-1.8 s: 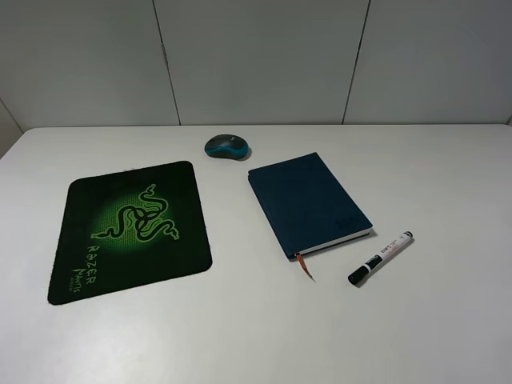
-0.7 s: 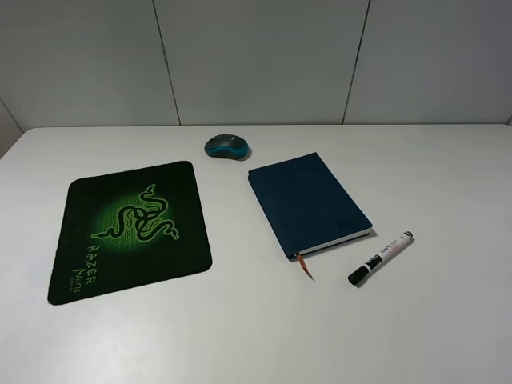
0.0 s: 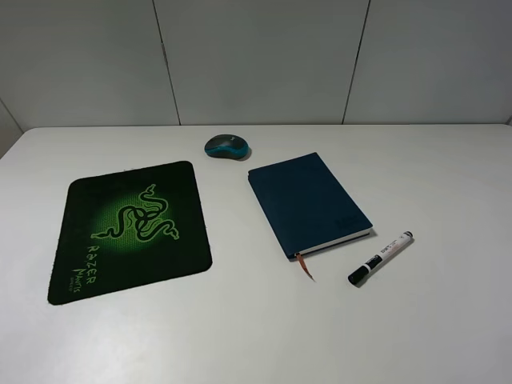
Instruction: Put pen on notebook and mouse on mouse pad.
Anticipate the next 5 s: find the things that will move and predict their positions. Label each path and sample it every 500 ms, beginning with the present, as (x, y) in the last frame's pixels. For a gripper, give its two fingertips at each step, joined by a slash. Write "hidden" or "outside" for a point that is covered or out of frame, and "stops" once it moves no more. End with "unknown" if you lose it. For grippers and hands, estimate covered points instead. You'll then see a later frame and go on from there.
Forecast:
white marker pen with black cap: (381, 258) (381, 258) (381, 258) (381, 258) (381, 258) (381, 258) (381, 258) (381, 258) (384, 260) (392, 265) (401, 267)
right gripper: outside outside (463, 152)/(510, 180) (432, 178)/(493, 206) (401, 203)/(475, 231) (383, 226)/(458, 253) (372, 240)/(442, 266) (366, 249)/(431, 274) (369, 256)/(423, 277) (381, 262)/(413, 275) (393, 265)/(407, 270)

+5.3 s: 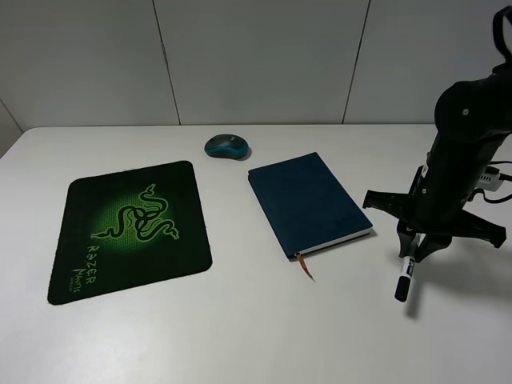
white marker pen with black cap: (410, 258) (429, 247) (428, 214) (398, 188) (366, 170) (333, 176) (312, 183) (308, 193) (310, 193) (311, 195) (307, 197)
right gripper: (402, 256)/(418, 261) (418, 241)/(437, 245) (415, 208)/(434, 210) (386, 184)/(403, 185) (356, 168)/(370, 167) (324, 175)/(337, 174) (304, 182)/(316, 180) (300, 192)/(313, 189) (301, 192)/(314, 189) (302, 194)/(315, 191) (294, 196)/(325, 188)

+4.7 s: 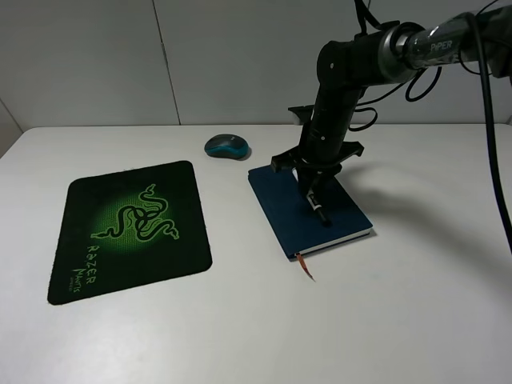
right gripper: (303, 195)/(317, 192) (288, 196)/(331, 184) (289, 179)/(335, 167) (294, 151)/(345, 139) (331, 134)/(393, 120) (397, 145)/(473, 126) (494, 200)/(510, 187) outside (507, 314)/(510, 314) (505, 309)/(510, 309) outside

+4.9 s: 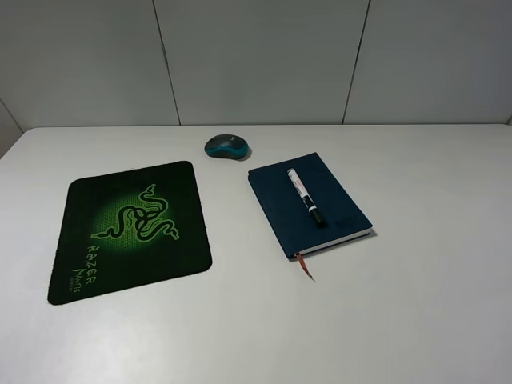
left gripper: outside outside outside outside outside outside outside outside (42, 91)/(109, 94) (125, 113)/(178, 117) (175, 128)/(221, 133)

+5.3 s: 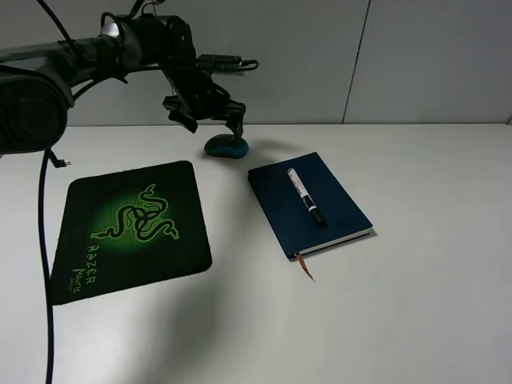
grey and teal computer mouse: (226, 146) (226, 146) (226, 147) (224, 150) (221, 150) (218, 138) (218, 125) (216, 123) (194, 145) (166, 179) (152, 206)
left gripper: (194, 132)/(238, 137) (204, 140)/(246, 146) (207, 145)/(248, 151) (203, 149)/(246, 155) (200, 149)/(243, 155) (197, 137)/(241, 145) (197, 122)/(243, 130) (193, 121)/(241, 129) (170, 140)/(221, 153) (144, 170)/(195, 189) (132, 196)/(177, 213)

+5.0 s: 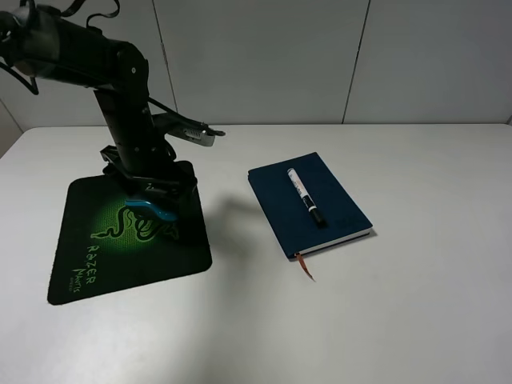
left gripper: (132, 195)/(178, 213) (128, 201)/(171, 217) (125, 203)/(170, 220) (119, 194)/(170, 211) (81, 183)/(133, 194) (35, 172)/(87, 174) (0, 164)/(51, 158) outside outside outside outside

